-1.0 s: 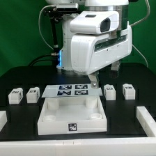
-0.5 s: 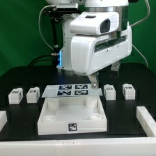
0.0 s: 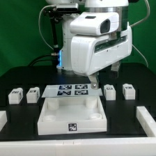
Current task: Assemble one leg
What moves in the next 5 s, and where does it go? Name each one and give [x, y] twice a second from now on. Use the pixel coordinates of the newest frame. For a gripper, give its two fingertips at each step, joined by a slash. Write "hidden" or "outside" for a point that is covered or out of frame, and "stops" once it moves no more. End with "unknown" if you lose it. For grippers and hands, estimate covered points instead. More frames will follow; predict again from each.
white square tabletop: [72, 114] [72, 114] [72, 114] [72, 114] [72, 114] [73, 114] [74, 115] [74, 116] [87, 118] [96, 122] [106, 125]
robot gripper: [95, 89]/[114, 78] [87, 94]/[100, 83] [80, 98]/[86, 87] [72, 103]/[72, 91] [72, 107]/[72, 95] [72, 108]/[72, 98] [72, 106]/[72, 102] [71, 106]/[71, 103] [83, 107]/[82, 105] [92, 110]/[92, 108] [101, 113]/[101, 111]

